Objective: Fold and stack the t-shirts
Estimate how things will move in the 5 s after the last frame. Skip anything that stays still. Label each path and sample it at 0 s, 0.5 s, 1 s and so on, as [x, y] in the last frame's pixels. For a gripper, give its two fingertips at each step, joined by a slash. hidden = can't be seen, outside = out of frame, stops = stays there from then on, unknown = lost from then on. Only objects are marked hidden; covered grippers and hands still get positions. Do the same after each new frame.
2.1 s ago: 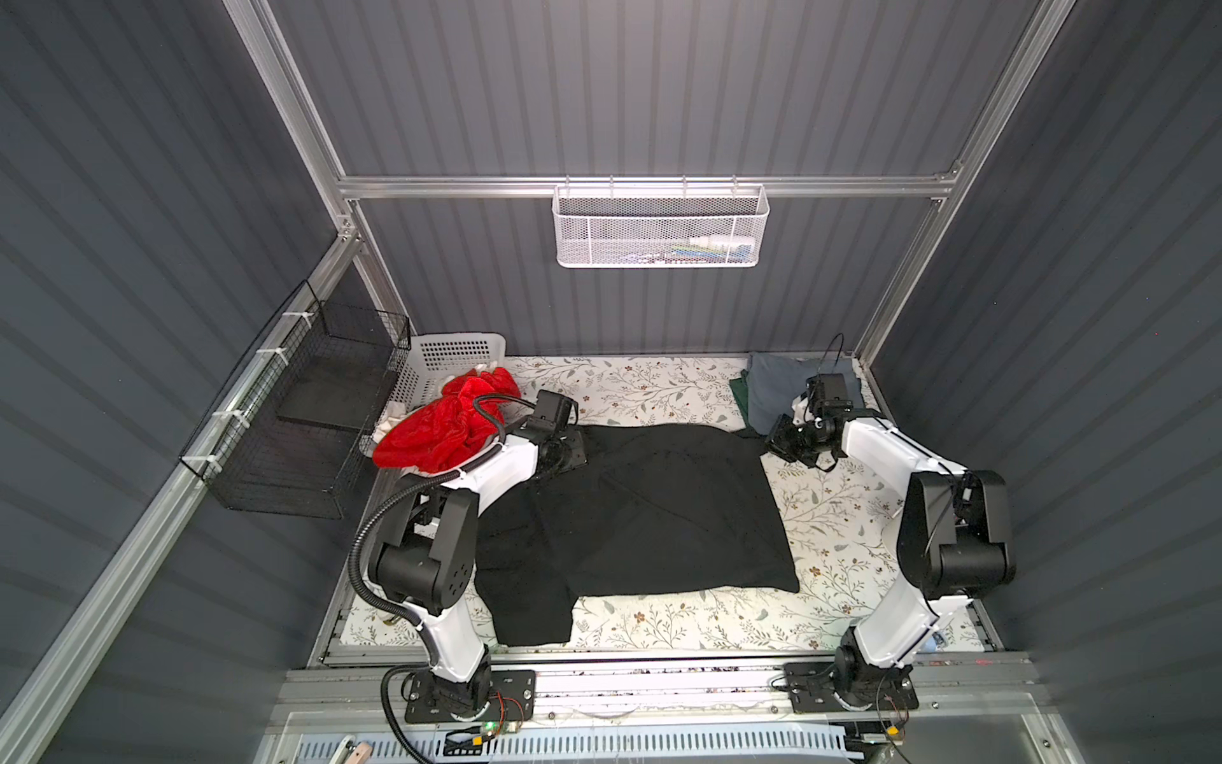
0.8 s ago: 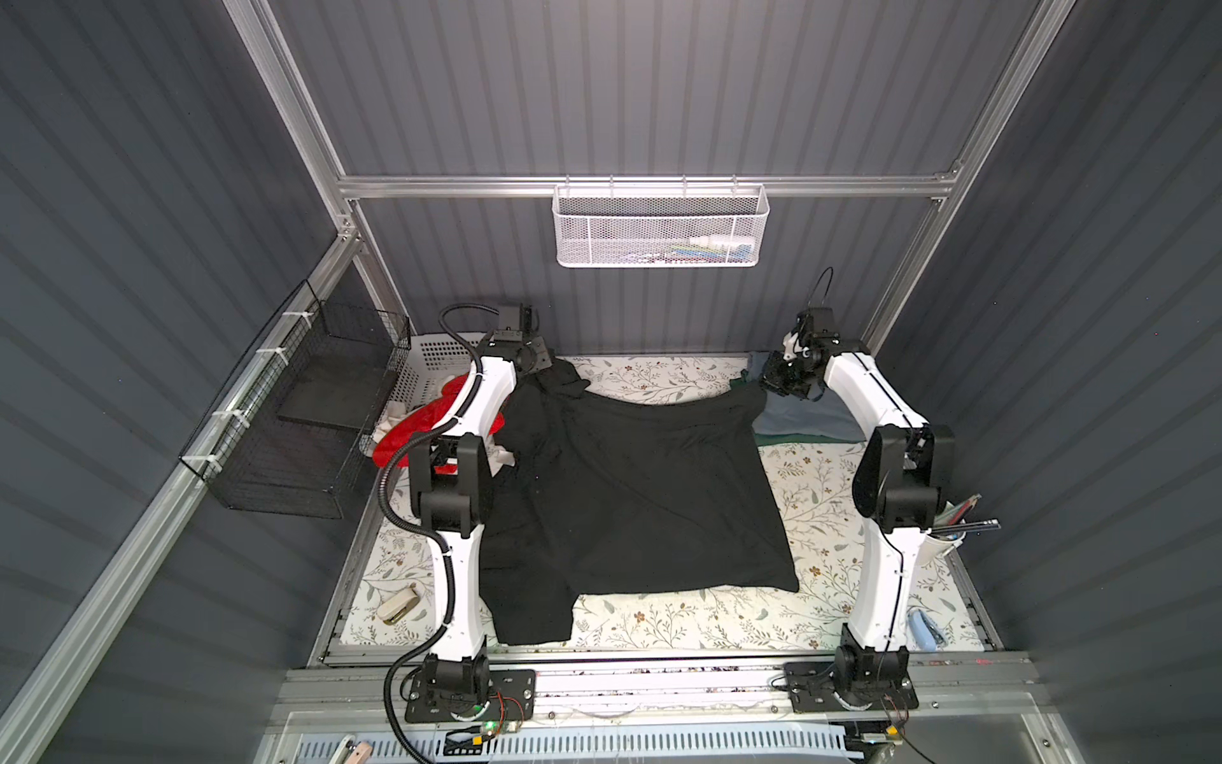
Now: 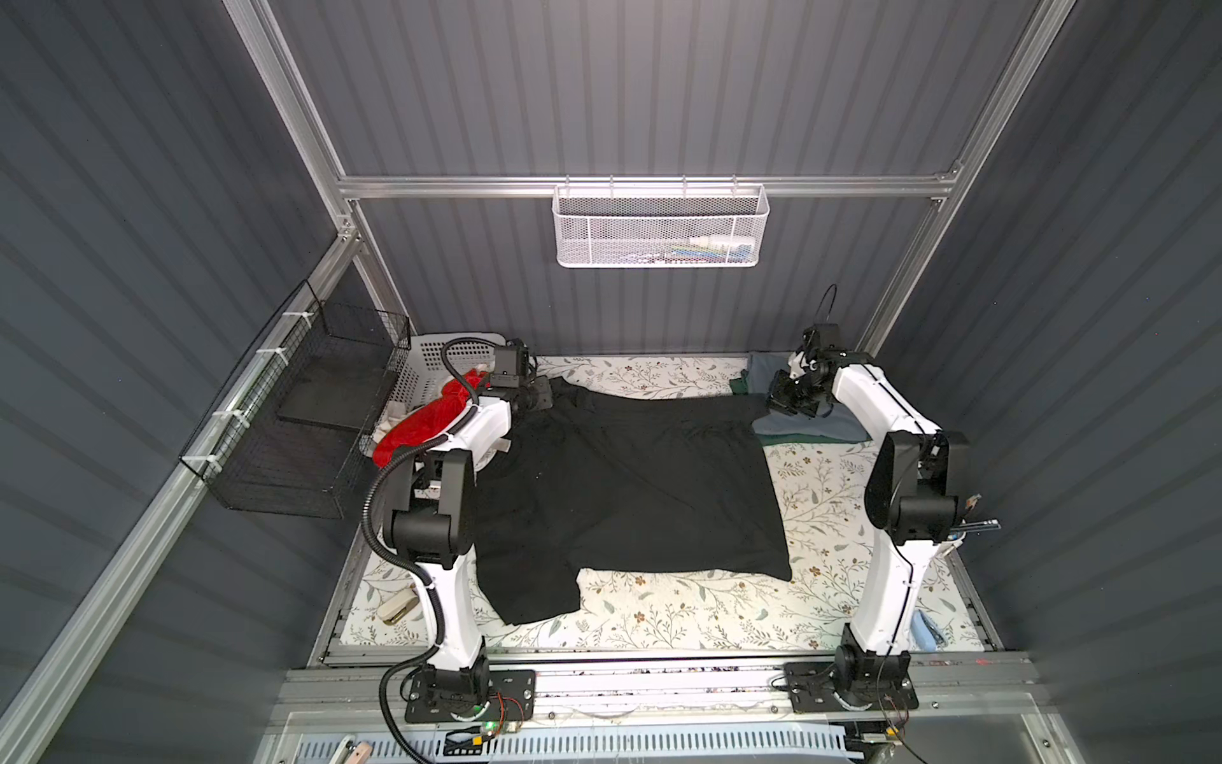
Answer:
robot's left gripper: [536, 392]/[536, 392] [521, 415]/[522, 415] [507, 450]/[507, 449] [485, 475]/[504, 465] [483, 475]/[521, 455] [494, 470]/[532, 450] [503, 436]/[533, 423] [509, 431]/[533, 420] [515, 429]/[529, 422] stops
robot's right gripper: [767, 405]/[767, 405] [775, 425]/[775, 425] [781, 436]/[781, 436] [779, 449]/[779, 449] [777, 459]/[777, 459] [767, 450]/[794, 468] [757, 424]/[785, 440] [739, 431]/[753, 438] [755, 432]/[755, 432] [773, 426]/[773, 426] [779, 428]/[779, 428]

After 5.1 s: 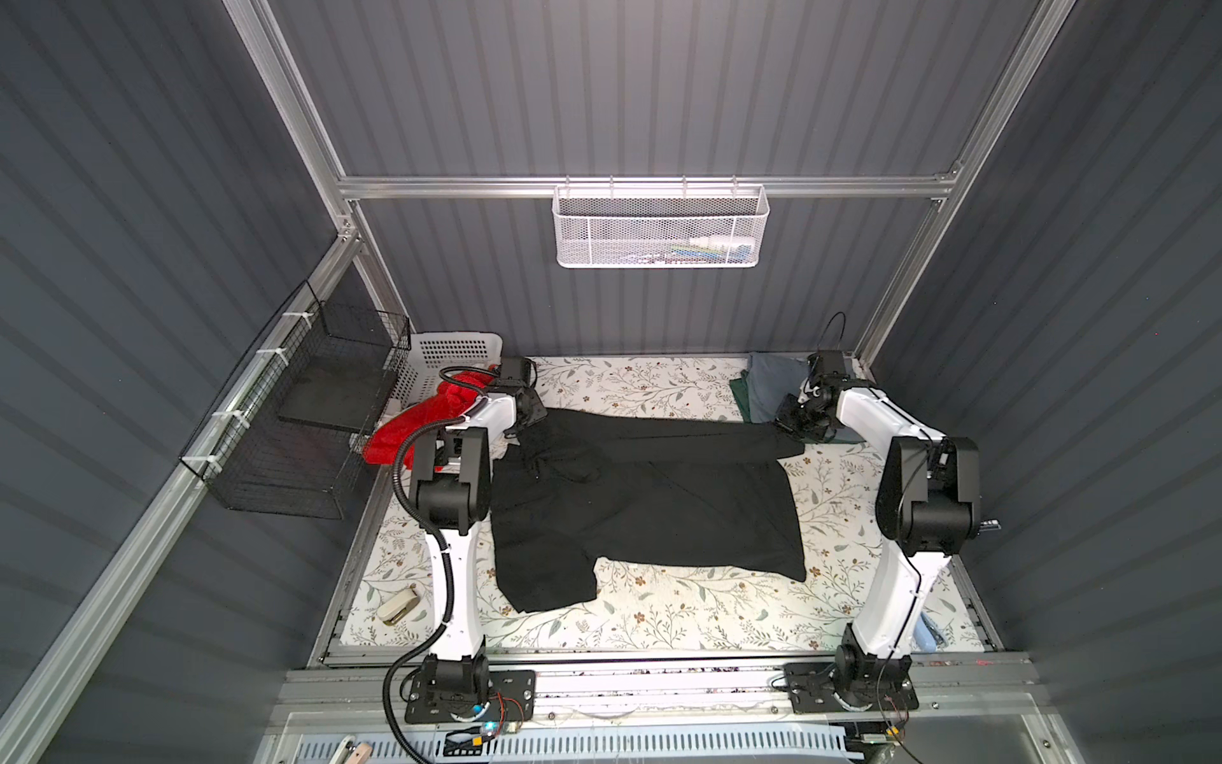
robot's left gripper: [516, 420]/[531, 413] [516, 416]/[538, 405] [519, 421]/[552, 402] [526, 441]/[563, 422] [525, 489]/[550, 480] [515, 487]/[536, 479] [518, 476]/[536, 469] [534, 474]/[534, 474] [519, 456]/[519, 455] [505, 490]/[524, 481] [483, 512]/[526, 490]
robot's right gripper: [780, 428]/[780, 428] [782, 429]/[785, 431] [779, 424]/[808, 442] [781, 453]/[819, 477] [779, 501]/[816, 528] [779, 500]/[816, 528] [780, 498]/[816, 526] [777, 500]/[813, 528] [778, 504]/[815, 532] [778, 509]/[814, 537] [777, 530]/[811, 558]

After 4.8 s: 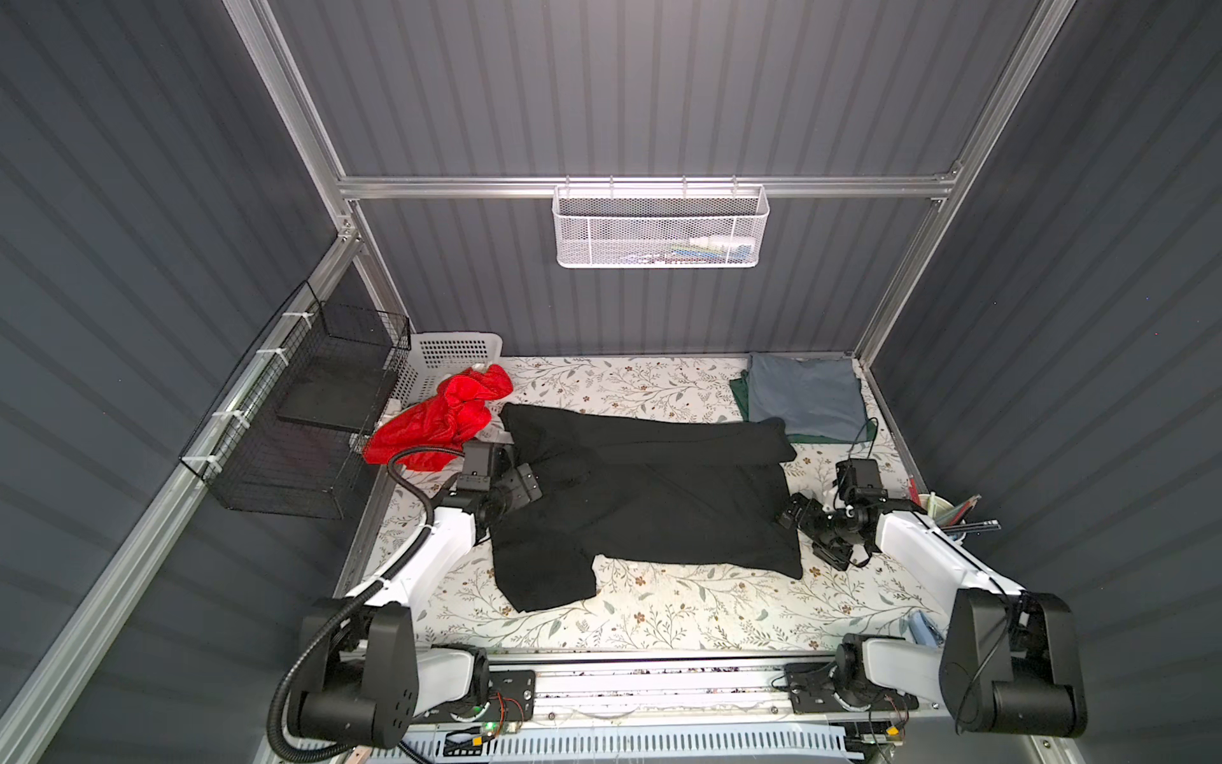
black t-shirt: [632, 497] [632, 497] [632, 497] [632, 497] [632, 497] [632, 496] [635, 492] [637, 484] [639, 473] stops
robot's left gripper: [488, 504]/[530, 483] [481, 534]/[524, 509] [494, 580]/[531, 552] [515, 580]/[536, 561] [529, 578]/[530, 578] [528, 573]/[528, 573] [529, 547]/[529, 547] [536, 506]/[536, 506] [526, 475]/[526, 475] [526, 474]/[526, 474] [531, 462]/[531, 462]
robot's right gripper: [776, 520]/[812, 549] [779, 540]/[810, 567] [778, 555]/[801, 576] [778, 557]/[796, 573] [783, 559]/[787, 562] [788, 562]/[788, 562] [793, 551]/[793, 551] [790, 517]/[790, 517] [784, 491]/[784, 491] [782, 481]/[782, 481] [772, 469]/[788, 479]

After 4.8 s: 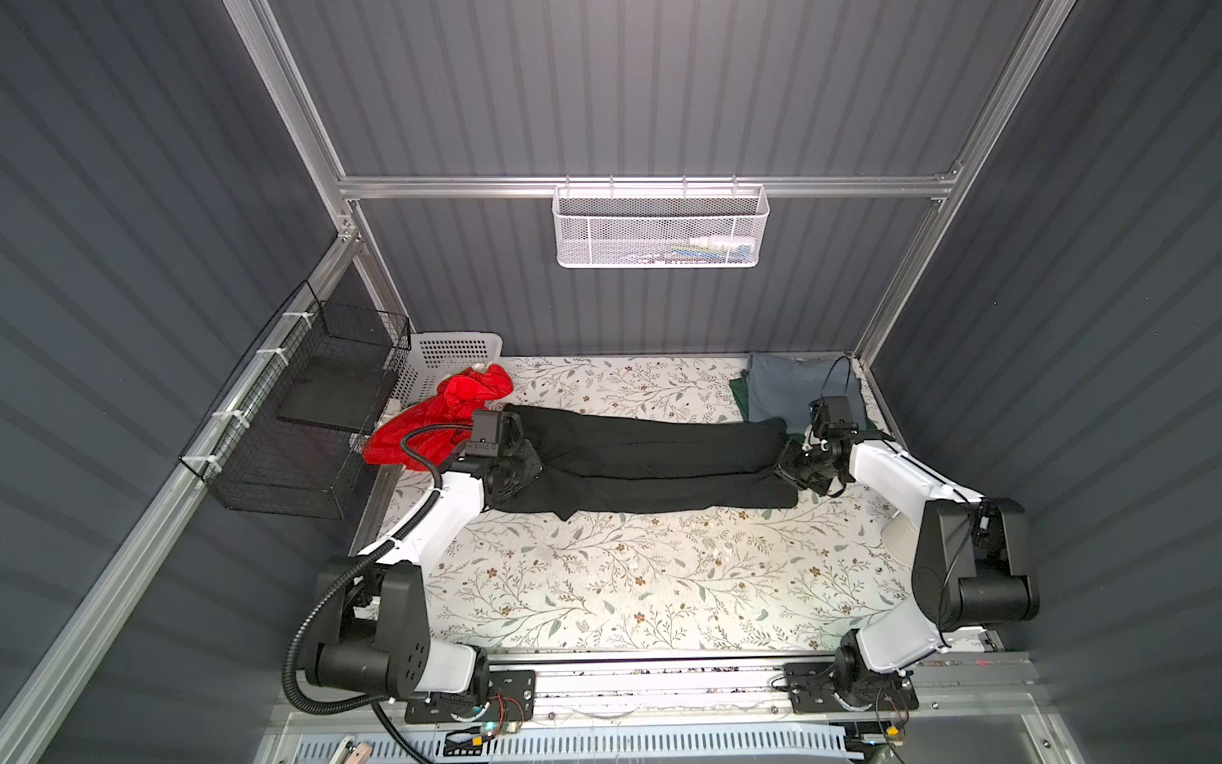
robot's left gripper: [529, 467]/[529, 467] [506, 458]/[538, 442] [523, 487]/[561, 474] [552, 527]/[581, 519] [565, 517]/[567, 517] [566, 490]/[566, 490] [568, 466]/[568, 466] [549, 440]/[575, 439] [518, 445]/[550, 444] [543, 499]/[565, 498] [536, 488]/[559, 485]
robot's right gripper: [780, 475]/[780, 475] [765, 465]/[797, 485] [769, 476]/[806, 502] [766, 482]/[802, 509] stops

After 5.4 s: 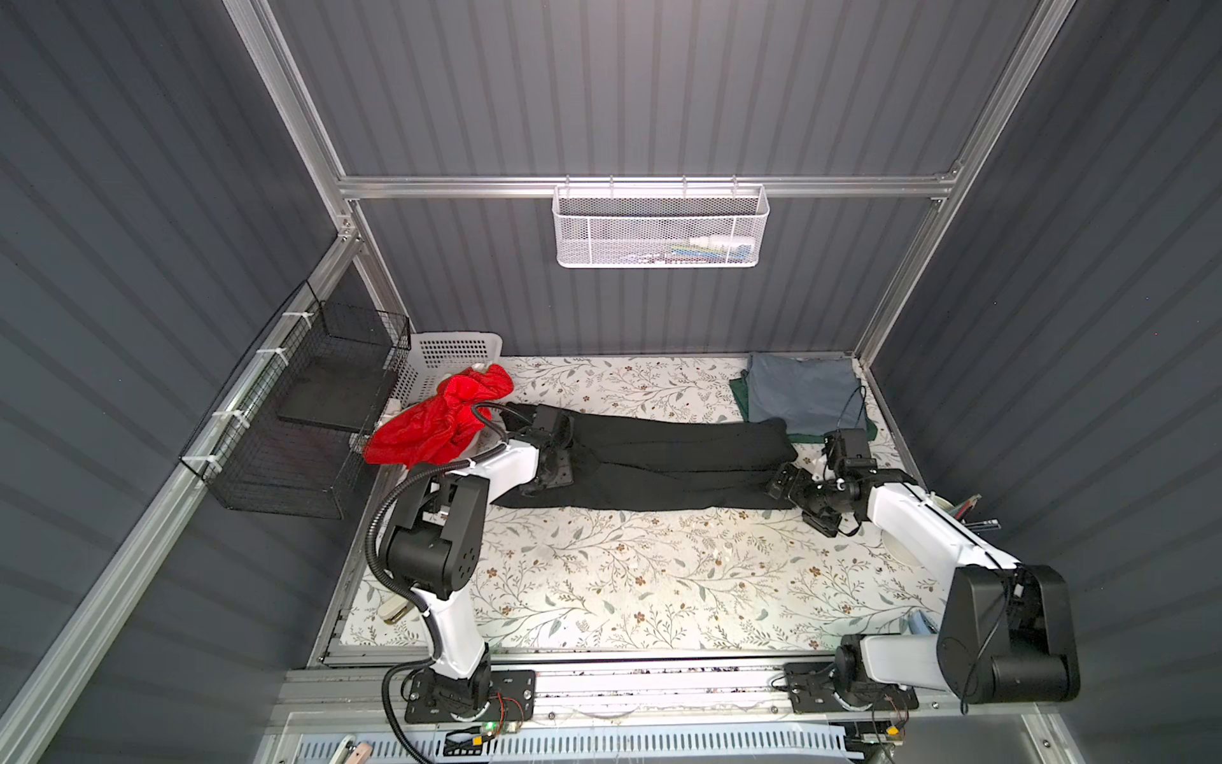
robot's left gripper: [533, 479]/[560, 475] [529, 463]/[559, 459] [526, 445]/[555, 442] [509, 427]/[548, 419] [518, 475]/[556, 468] [514, 466]/[551, 458] [511, 454]/[548, 446] stops
robot's right gripper: [766, 490]/[802, 516] [766, 495]/[803, 522] [766, 498]/[804, 524] [771, 505]/[806, 529] [771, 501]/[796, 520] [777, 500]/[784, 505] [785, 513]/[785, 514] [790, 540]/[790, 541] [797, 527]/[808, 535] [772, 499]/[793, 508] [766, 506]/[783, 513]

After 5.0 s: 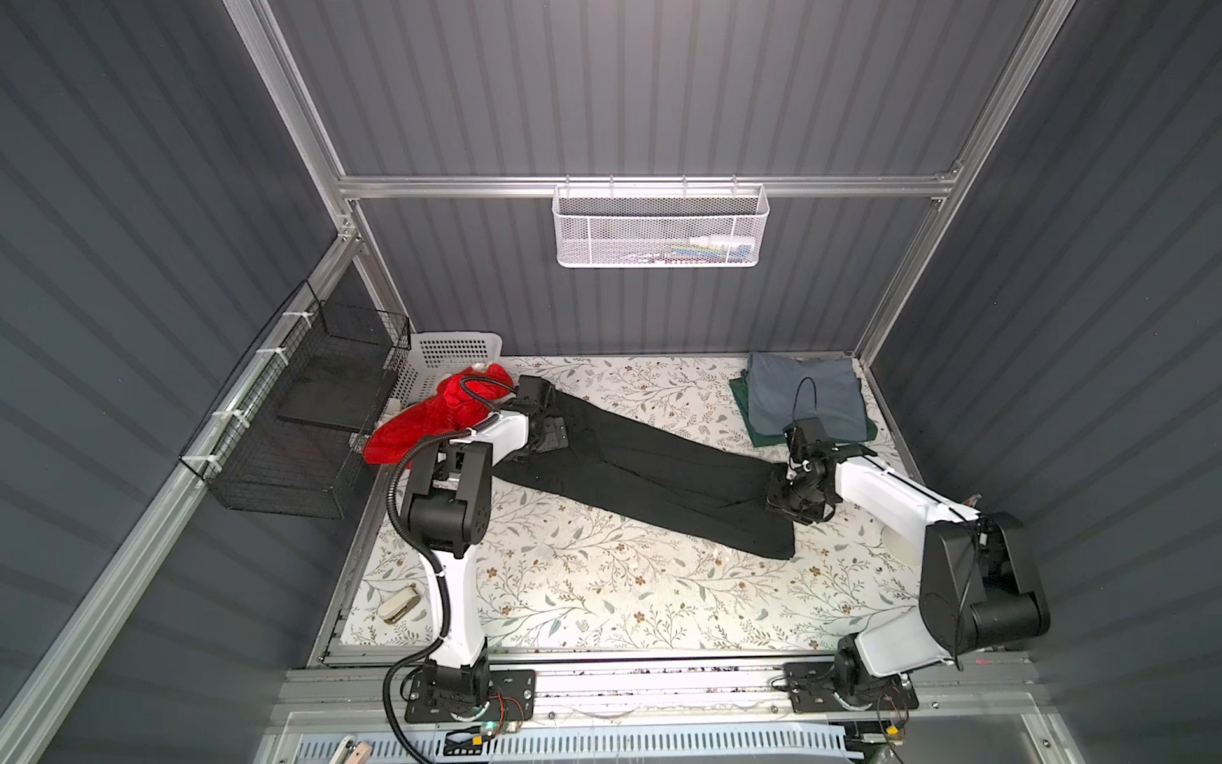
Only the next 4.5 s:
black t-shirt: [645, 474] [645, 474] [645, 474] [645, 472] [647, 471] [655, 469] [667, 470] [668, 482] [659, 488] [651, 495]
robot's left gripper: [514, 448]/[554, 440] [514, 448]/[554, 440] [514, 448]/[554, 440] [513, 447]/[553, 440] [516, 446]/[555, 438] [537, 423]/[575, 416] [551, 403]/[588, 399] [562, 401]/[598, 399] [596, 395]/[632, 394] [604, 384]/[639, 386]
robot's right gripper: [766, 507]/[784, 514] [770, 508]/[781, 512] [778, 504]/[778, 504] [788, 502]/[788, 502] [786, 483]/[807, 489] [757, 476]/[776, 479] [751, 513]/[769, 515] [739, 544]/[753, 547] [694, 562]/[708, 565] [669, 582]/[688, 584]

